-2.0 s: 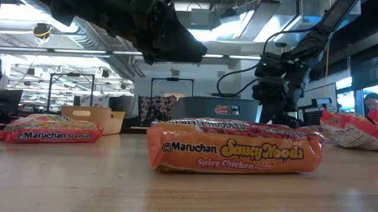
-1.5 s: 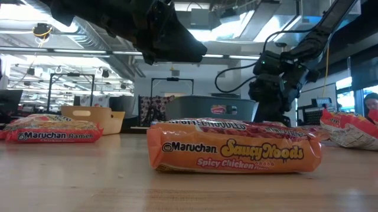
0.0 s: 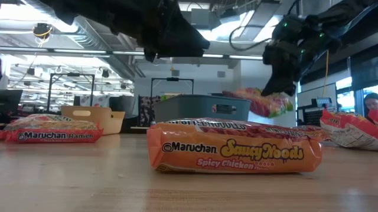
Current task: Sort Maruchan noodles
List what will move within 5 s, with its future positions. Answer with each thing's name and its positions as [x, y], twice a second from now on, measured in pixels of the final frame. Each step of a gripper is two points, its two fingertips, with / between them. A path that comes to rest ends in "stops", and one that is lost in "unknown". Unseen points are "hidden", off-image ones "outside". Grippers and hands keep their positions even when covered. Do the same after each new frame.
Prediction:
green and pink shrimp ramen packet: [260, 102] [253, 79] [247, 69] [238, 62] [234, 59] [232, 59] [217, 59] [199, 53] [205, 49] [211, 45] [211, 54]
robot's left gripper: [204, 53]/[209, 46] [205, 58]/[214, 47] [218, 39]/[232, 23] [210, 47]/[225, 34] [220, 59]/[234, 44] [222, 56]/[230, 47] [202, 61]/[208, 57] [191, 56]/[196, 56] [202, 38]/[208, 35] [204, 40]/[210, 37] [205, 38]/[211, 34]
robot's right gripper: [262, 94]/[262, 94] [253, 65]/[253, 65] [252, 59]/[252, 59] [244, 53]/[244, 53] [241, 51]/[241, 51] [240, 45]/[240, 45] [251, 46]/[249, 51] [247, 14]/[232, 34] [227, 11]/[218, 28] [229, 20]/[219, 34] [222, 38]/[213, 48]

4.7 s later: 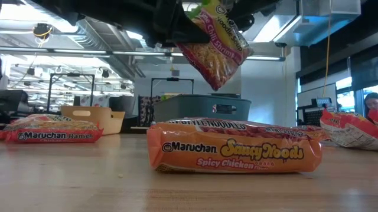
green and pink shrimp ramen packet: [213, 44] [210, 60] [222, 94] [225, 101] [225, 101] [224, 102] [221, 104] [217, 106] [213, 101] [211, 86] [207, 70]
robot's left gripper: [204, 42]/[210, 39] [205, 38]/[211, 35] [207, 38]/[211, 36] [211, 51]/[218, 45] [217, 75]/[229, 70] [219, 88]/[231, 85] [213, 100]/[223, 100] [213, 100]/[218, 100] [213, 98]/[218, 99] [211, 81]/[216, 81] [206, 53]/[209, 52]
robot's right gripper: [229, 19]/[218, 34] [218, 34]/[210, 45] [231, 18]/[221, 31] [262, 56]/[252, 66] [266, 71]/[256, 78] [267, 72]/[257, 79] [267, 72]/[257, 79] [266, 72]/[257, 79] [266, 71]/[257, 79] [265, 69]/[255, 77] [260, 64]/[250, 72]

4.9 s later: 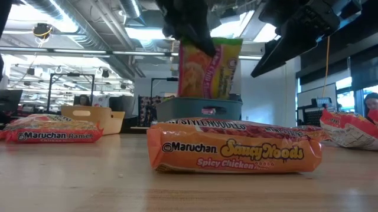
green and pink shrimp ramen packet: [209, 72] [207, 57] [217, 42] [224, 34] [221, 39] [211, 31] [198, 69] [198, 95] [194, 105] [191, 111] [191, 111]
robot's left gripper: [209, 56]/[212, 55] [205, 43]/[208, 42] [222, 16]/[225, 13] [227, 9]/[230, 6] [205, 16]/[211, 11] [143, 55]/[146, 59] [157, 93]/[160, 95] [160, 93]/[164, 95] stops
robot's right gripper: [263, 67]/[253, 75] [239, 44]/[230, 53] [236, 34]/[225, 42] [229, 31]/[220, 37] [224, 38]/[222, 40] [211, 26]/[210, 28] [199, 68]/[198, 70] [202, 103]/[202, 105] [194, 103]/[195, 105] [188, 101]/[191, 102] [208, 68]/[208, 71]

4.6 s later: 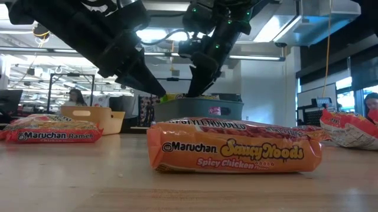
gray bin with shrimp label: [198, 117] [198, 117] [198, 117] [198, 117] [198, 117] [192, 117] [188, 117] stops
robot's left gripper: [160, 92]/[165, 94] [162, 90]/[167, 91] [171, 79]/[178, 78] [178, 77]/[185, 73] [163, 102]/[170, 100] [134, 109]/[142, 110] [137, 90]/[144, 88] [147, 96]/[153, 97] [148, 96]/[155, 97] [149, 99]/[156, 99] [152, 96]/[160, 95]
robot's right gripper: [189, 101]/[191, 101] [220, 64]/[219, 68] [298, 65]/[289, 69] [308, 100]/[306, 102] [251, 120]/[255, 120] [225, 124]/[228, 123] [233, 100]/[237, 98] [227, 117]/[231, 118] [205, 114]/[205, 115] [215, 115]/[215, 116] [218, 132]/[219, 132]

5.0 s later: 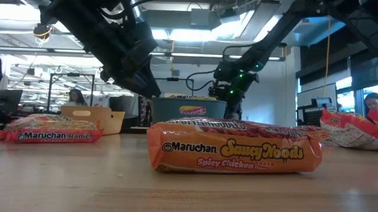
green and pink shrimp ramen packet: [188, 112] [186, 113] [180, 114] [177, 114] [177, 114] [178, 115] [182, 116] [186, 117] [188, 118] stops
gray bin with shrimp label: [188, 117] [185, 117] [180, 118] [177, 119] [176, 120] [177, 120] [179, 120] [181, 121] stops
red-orange ramen packet: [305, 134] [306, 134] [313, 135] stops
red-edged noodle packet: hidden [229, 124] [230, 124] [238, 128] hidden hidden hidden hidden hidden hidden hidden
robot's left gripper: [152, 96]/[160, 95] [151, 94]/[158, 93] [151, 94]/[159, 92] [149, 86]/[154, 82] [163, 79]/[167, 67] [163, 110]/[171, 107] [165, 115]/[173, 115] [168, 112]/[176, 113] [191, 106]/[196, 98] [187, 144]/[193, 137] [196, 136]/[201, 126]
robot's right gripper: [218, 132]/[219, 132] [247, 134]/[248, 134] [259, 136]/[259, 136] [269, 129]/[269, 129] [279, 108]/[277, 108] [281, 120]/[279, 120] [274, 115]/[273, 115] [267, 112]/[266, 112] [301, 112]/[299, 112] [292, 138]/[290, 137] [237, 111]/[236, 112]

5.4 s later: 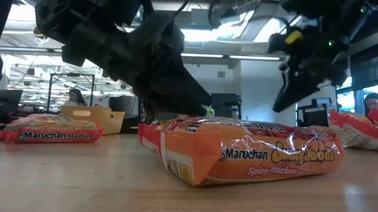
orange Saucy Noods packet: [239, 150] [217, 152] [193, 153] stops
robot's left gripper: [206, 114]/[211, 104] [186, 141]/[192, 139] [165, 123]/[170, 121] [172, 111]/[175, 107] [182, 100]/[189, 95] [181, 102]/[186, 99] [185, 133]/[191, 134] [189, 130]/[195, 130] [189, 130]/[196, 130] stops
robot's right gripper: [277, 112]/[276, 111] [283, 142]/[279, 139] [272, 119]/[260, 119] [275, 133]/[263, 130] [275, 134]/[264, 131] [284, 136]/[269, 132] [271, 121]/[255, 116] [263, 139]/[242, 129] [257, 124]/[237, 117] [258, 127]/[238, 120] [255, 148]/[239, 133]

